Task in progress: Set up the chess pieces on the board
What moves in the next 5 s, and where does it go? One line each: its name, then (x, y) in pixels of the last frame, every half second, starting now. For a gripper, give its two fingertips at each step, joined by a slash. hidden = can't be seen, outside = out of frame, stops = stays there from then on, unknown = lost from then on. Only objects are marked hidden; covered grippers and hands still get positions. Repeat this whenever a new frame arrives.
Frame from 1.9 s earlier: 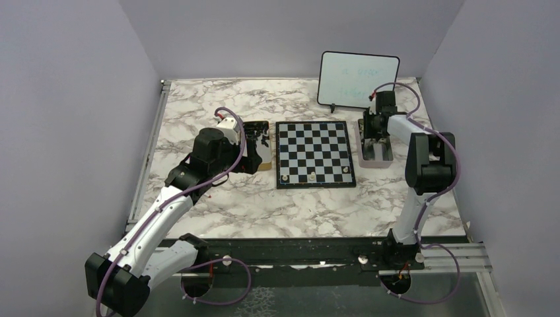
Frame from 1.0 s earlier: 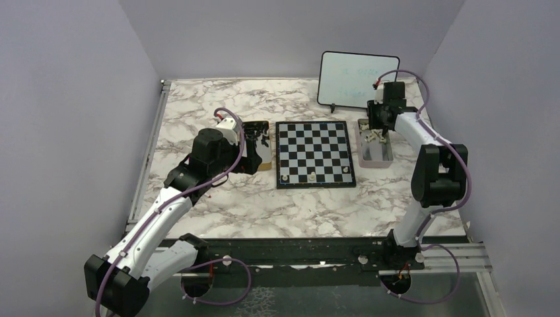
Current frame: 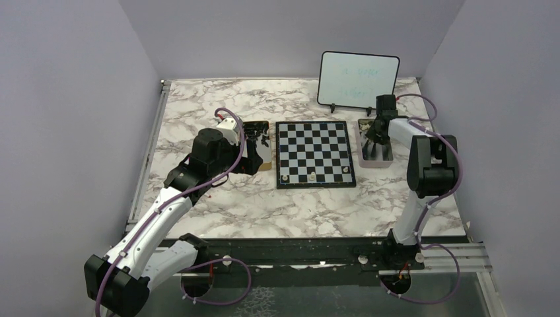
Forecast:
white chess piece: hidden hidden (371, 137) hidden (315, 160) (297, 176) hidden hidden hidden hidden (311, 165)
robot's left gripper: (239, 154)/(262, 160) (240, 155)/(262, 160) (242, 156)/(264, 161) (268, 148)/(283, 158) (293, 152)/(296, 176) (300, 164)/(298, 184) (300, 178)/(298, 188) (300, 177)/(300, 182) (306, 171)/(307, 176) stops
robot's right gripper: (371, 138)/(376, 141) (372, 139)/(375, 140) (376, 131)/(378, 132) (341, 140)/(343, 140) (316, 160)/(317, 159) (301, 177)/(302, 176) (297, 183)/(297, 183) (298, 181)/(299, 180) (303, 170)/(306, 169) (307, 165)/(310, 163) (306, 166)/(310, 166)

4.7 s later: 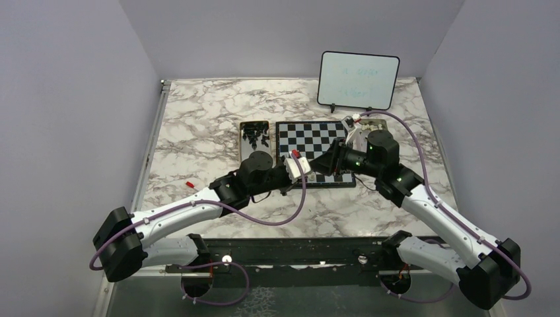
white chess piece: (311, 166) (311, 164) (311, 163) (311, 163) hidden hidden (321, 177) stops
robot's left gripper: (306, 172)/(308, 176) (306, 170)/(308, 174) (302, 164)/(310, 178) (277, 156)/(296, 178) (237, 149)/(261, 157) (233, 154)/(257, 159) stops
robot's right gripper: (307, 165)/(311, 164) (307, 166)/(308, 166) (307, 164)/(308, 164) (323, 156)/(325, 156) (327, 167)/(329, 167) (324, 173)/(326, 172) (320, 171)/(322, 171) (320, 171)/(322, 171) (318, 171)/(322, 170) (316, 164)/(322, 163) (321, 158)/(326, 157)

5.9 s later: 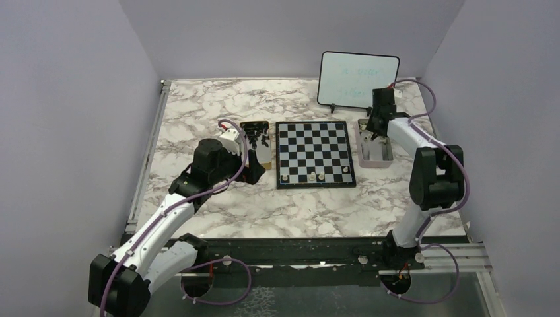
white chess piece: (366, 133) hidden hidden hidden hidden hidden (313, 144) (299, 150) (297, 155) (299, 156) hidden
robot's left gripper: (243, 161)/(265, 168) (244, 161)/(265, 168) (245, 161)/(266, 168) (246, 161)/(266, 168) (246, 164)/(266, 170) (255, 162)/(269, 165) (272, 154)/(281, 153) (283, 149)/(290, 146) (292, 150)/(297, 148) (299, 153)/(300, 152) (296, 146)/(298, 146)
robot's right gripper: (373, 127)/(379, 129) (368, 130)/(372, 133) (365, 135)/(370, 138) (366, 136)/(369, 138) (369, 135)/(372, 136) (347, 130)/(351, 130) (311, 149)/(313, 147) (299, 155)/(301, 151) (296, 158)/(297, 155) (296, 159)/(298, 155) (299, 168)/(306, 156)

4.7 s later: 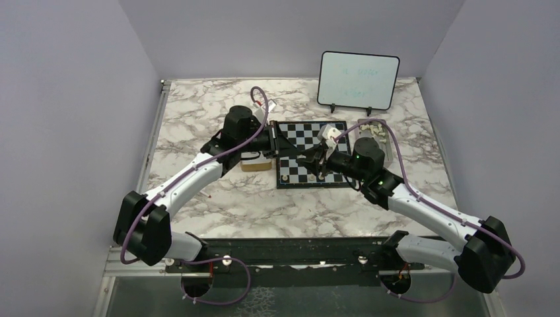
robot's left gripper: (299, 151)/(300, 151) (297, 147)/(299, 147) (302, 152)/(304, 152) (300, 157)/(303, 158) (296, 153)/(306, 154) (258, 128)/(273, 128) (236, 149)/(260, 155) stops
robot's right gripper: (296, 160)/(299, 154) (304, 172)/(314, 159) (322, 171)/(337, 162) (326, 170)/(343, 163) (324, 173)/(340, 168) (317, 166)/(329, 164) (303, 160)/(312, 158) (296, 155)/(304, 153) (297, 154)/(303, 153) (300, 157)/(302, 156) (306, 149)/(308, 148)

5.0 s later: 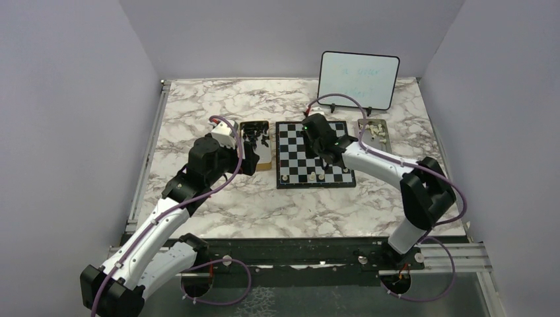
robot's right gripper: (306, 149)/(309, 148) (331, 160)/(333, 160) (344, 177)/(346, 177) (347, 174)/(349, 174) (346, 173)/(349, 173) (347, 174)/(349, 175) (346, 174)/(348, 174) (346, 172)/(348, 173) (347, 173)/(349, 174) (344, 174)/(350, 175) (345, 159)/(352, 159)

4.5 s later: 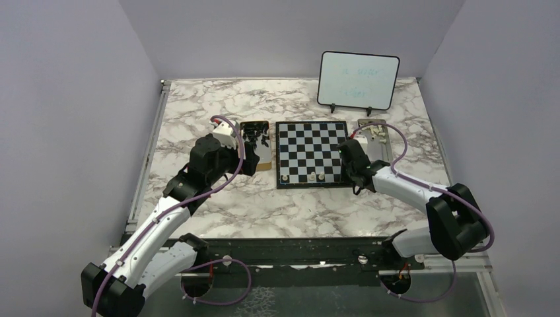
small white chess piece: (367, 128) (367, 128) (367, 128) (367, 128) hidden hidden hidden hidden hidden (302, 163) (298, 162)
robot's left gripper: (233, 150)/(258, 156) (232, 148)/(257, 155) (234, 153)/(258, 161) (234, 154)/(258, 163) (234, 154)/(258, 163) (235, 154)/(259, 164) (236, 155)/(259, 165) (239, 158)/(261, 166) (258, 149)/(272, 153) (285, 150)/(291, 150) (294, 151)/(298, 150)
robot's right gripper: (344, 174)/(350, 175) (344, 159)/(351, 160) (373, 135)/(378, 136) (373, 134)/(378, 136) (370, 136)/(376, 138) (370, 136)/(374, 137) (371, 138)/(374, 139) (369, 135)/(371, 136) (321, 144)/(324, 143) (298, 163)/(300, 160) (296, 163)/(297, 160)

